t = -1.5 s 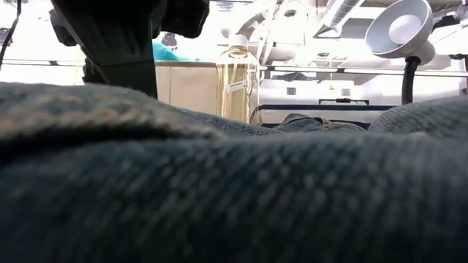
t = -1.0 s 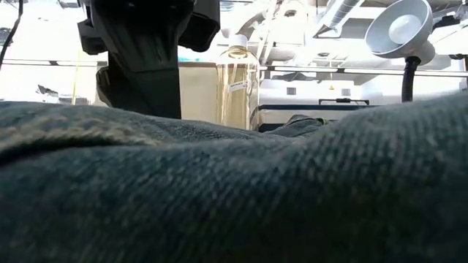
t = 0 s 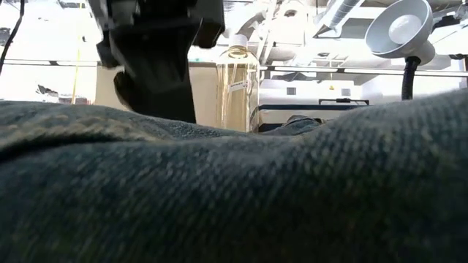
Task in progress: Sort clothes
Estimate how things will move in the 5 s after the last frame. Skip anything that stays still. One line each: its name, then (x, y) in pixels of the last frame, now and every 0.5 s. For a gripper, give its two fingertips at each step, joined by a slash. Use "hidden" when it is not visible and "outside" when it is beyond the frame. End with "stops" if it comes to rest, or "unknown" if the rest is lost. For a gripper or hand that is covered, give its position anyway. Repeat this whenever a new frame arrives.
blue denim jeans: (234, 184) (236, 179) (237, 175) (236, 175) (234, 176) (234, 175) (234, 154) (235, 138) (238, 140) (245, 149) (255, 133)
robot's left gripper: (171, 138)/(184, 128) (150, 169)/(162, 166) (155, 171)/(156, 171) (205, 58)/(206, 57) (187, 83)/(216, 48) (135, 86)/(181, 60) (136, 160)/(200, 145) (154, 188)/(215, 177) (168, 184)/(184, 184) (179, 166)/(184, 165) (197, 49)/(200, 44)

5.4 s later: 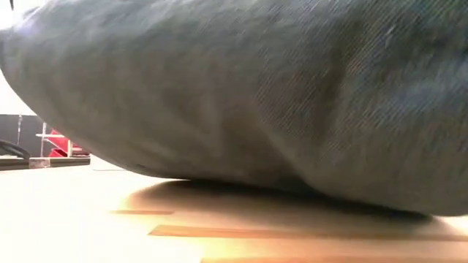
blue denim jeans: (260, 95) (289, 84) (303, 12) (292, 26) (302, 48) (303, 71) (309, 94) stops
clear spray bottle: hidden hidden (237, 102) (233, 101) (240, 101) (247, 101) stops
robot's left gripper: (212, 6)/(216, 0) outside outside outside outside (271, 5)/outside outside outside outside outside outside

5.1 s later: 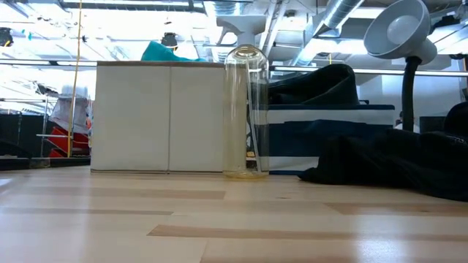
black garment: (406, 159) (406, 159) (406, 159) (406, 160) (400, 164) (394, 167) (392, 164) (391, 161) (388, 121) (377, 91) (354, 82)
robot's right gripper: outside (457, 17)/(450, 28) (454, 80)/(447, 85) (452, 123)/(442, 124) (448, 188)/(441, 180) (442, 196)/(433, 192) (438, 190)/(437, 190) (437, 144)/(437, 144) (393, 61)/(393, 61) outside outside

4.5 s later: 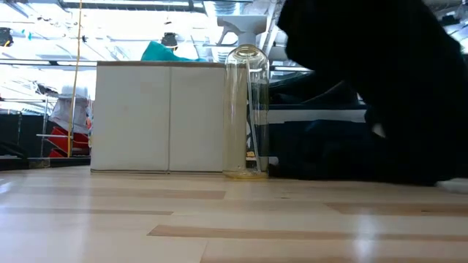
blue denim jeans: (310, 95) (310, 95) (310, 95) (310, 95) (310, 95) (310, 95) (314, 96) (316, 97) (317, 98) (321, 102) (324, 104)
black garment: (377, 91) (354, 82) (331, 72) (309, 62) (310, 59) (311, 55) (308, 67) (307, 78) (308, 84) (310, 89) (311, 92)
clear spray bottle: (246, 102) (241, 102) (236, 102) (232, 102) stops
robot's right gripper: outside outside outside outside outside outside outside (280, 26)/(280, 26) (277, 66)/(278, 66) (281, 90)/(281, 90) (286, 109)/(286, 109)

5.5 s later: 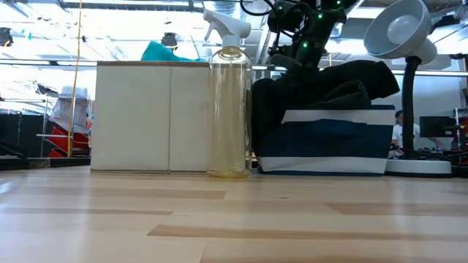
black garment: (312, 92) (312, 92) (312, 92) (313, 94) (315, 97) (316, 99) (316, 99) (317, 98) (320, 96) (323, 94) (326, 92)
robot's right gripper: (283, 106)/(285, 107) (276, 84)/(283, 87) (279, 58)/(282, 62) (293, 100)/(293, 102) (301, 123)/(301, 123) (285, 47)/(287, 52) outside (318, 3)/(318, 3) (292, 56)/(293, 59) (276, 94)/(276, 94) (295, 109)/(295, 109)

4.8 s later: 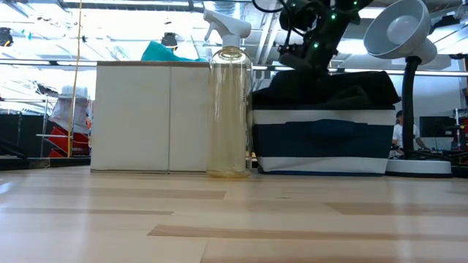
black garment: (325, 92) (329, 92) (332, 92) stops
robot's left gripper: outside outside outside outside outside outside outside (126, 24)/(126, 24) (118, 31)/(118, 31) (115, 52)/(115, 52) (114, 62)/(114, 62)
robot's right gripper: (290, 107)/(290, 107) (292, 128)/(292, 128) (285, 143)/(285, 143) (285, 129)/(286, 129) (292, 48)/(293, 49) outside outside (354, 21)/(354, 21) (375, 44)/(375, 44) (381, 54)/(381, 54) (381, 54)/(380, 55)

